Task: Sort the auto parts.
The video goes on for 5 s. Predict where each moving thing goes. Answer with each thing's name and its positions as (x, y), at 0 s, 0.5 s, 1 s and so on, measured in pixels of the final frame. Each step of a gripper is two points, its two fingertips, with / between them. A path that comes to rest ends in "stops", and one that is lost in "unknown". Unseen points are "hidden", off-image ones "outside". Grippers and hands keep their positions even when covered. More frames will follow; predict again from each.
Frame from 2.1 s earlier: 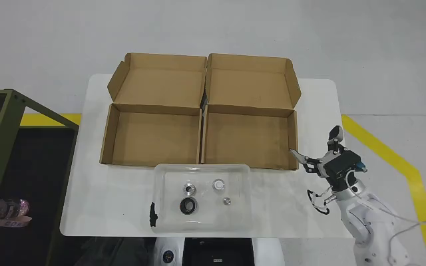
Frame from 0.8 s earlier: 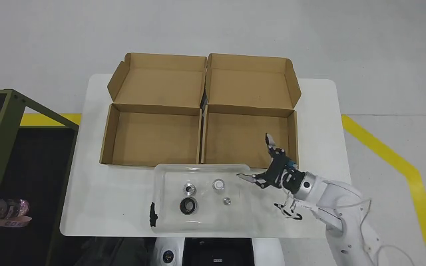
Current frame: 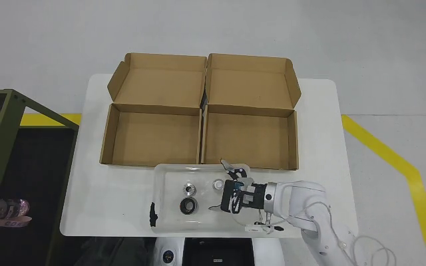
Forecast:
small white bottle: (218, 186) (218, 186) (218, 186) (218, 185) (214, 184) (210, 179) (219, 162) (224, 147) (223, 134) (223, 130) (223, 130)
robot's right gripper: (210, 210)/(220, 161) (210, 221)/(216, 172) (211, 215)/(219, 170) (212, 196)/(216, 175) (208, 192)/(210, 177) (202, 188)/(205, 171) (213, 171)/(217, 155) (220, 149)/(225, 136) (217, 138)/(222, 126) (217, 133)/(222, 122) (215, 136)/(227, 110)

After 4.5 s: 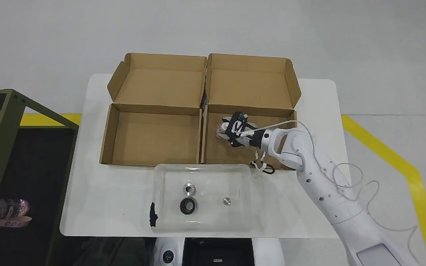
small silver metal plug: (227, 201) (227, 201) (227, 201) hidden hidden (227, 201) (227, 201) (225, 198) (219, 192) (214, 185) (215, 173)
robot's right gripper: (217, 133)/(222, 122) (215, 136)/(227, 110) (214, 154)/(230, 112) (209, 199)/(218, 147) (215, 218)/(219, 168) (224, 220)/(224, 174) (224, 218)/(224, 176) (222, 213)/(221, 190) (225, 203)/(224, 198) (214, 195)/(214, 189) (214, 167)/(214, 161)

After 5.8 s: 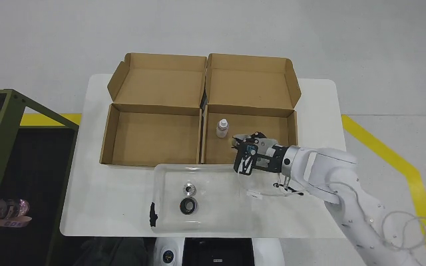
small silver metal plug: (235, 142) hidden hidden hidden hidden hidden (240, 134) stops
robot's right gripper: (233, 145)/(234, 139) (237, 142)/(238, 137) (238, 138)/(239, 134) (237, 140)/(240, 129) (232, 137)/(243, 114) (220, 167)/(237, 121) (199, 194)/(209, 143) (186, 214)/(188, 163) (184, 209)/(184, 175) (192, 196)/(193, 174) (193, 196)/(194, 175)

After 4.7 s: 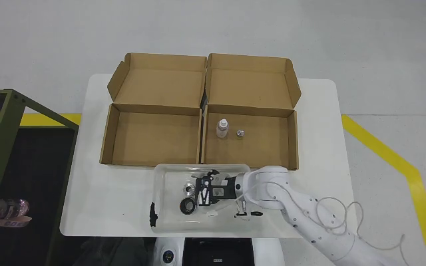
silver metal bushing: (190, 190) hidden hidden hidden (176, 182) (177, 167) (179, 148) (180, 132) hidden hidden hidden
robot's right gripper: (194, 197)/(195, 175) (191, 196)/(192, 175) (186, 198)/(186, 177) (184, 193)/(184, 181) (174, 191)/(174, 178) (170, 171)/(171, 157) (171, 149)/(173, 136) (175, 138)/(178, 126) (175, 134)/(177, 123) (178, 133)/(180, 123) (176, 137)/(181, 115)

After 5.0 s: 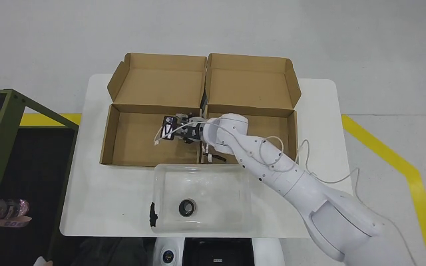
black bearing ring: (188, 207) (188, 207) (188, 207) (188, 207) hidden hidden hidden hidden (176, 182) (176, 165) (175, 154)
robot's right gripper: (176, 137)/(181, 115) (160, 152)/(165, 119) (158, 186)/(158, 151) (170, 215)/(167, 177) (181, 224)/(177, 189) (183, 219)/(180, 192) (179, 214)/(177, 194) (174, 207)/(173, 186) (173, 192)/(173, 169) (172, 176)/(173, 153) (170, 160)/(173, 139)

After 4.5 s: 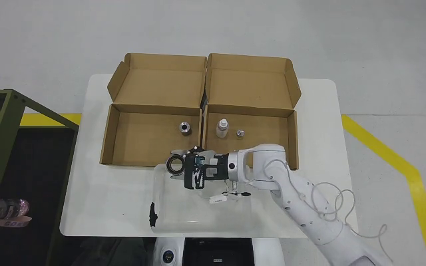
black bearing ring: (176, 165) (175, 154) (175, 144) (178, 144) hidden hidden (179, 145) stops
robot's right gripper: (172, 176)/(173, 153) (170, 160)/(173, 139) (171, 151)/(173, 131) (172, 154)/(174, 136) (176, 155)/(177, 137) (174, 156)/(176, 130) (167, 145)/(172, 112) (188, 144)/(200, 107) (239, 146)/(266, 112) (268, 158)/(301, 130) (274, 165)/(314, 136)

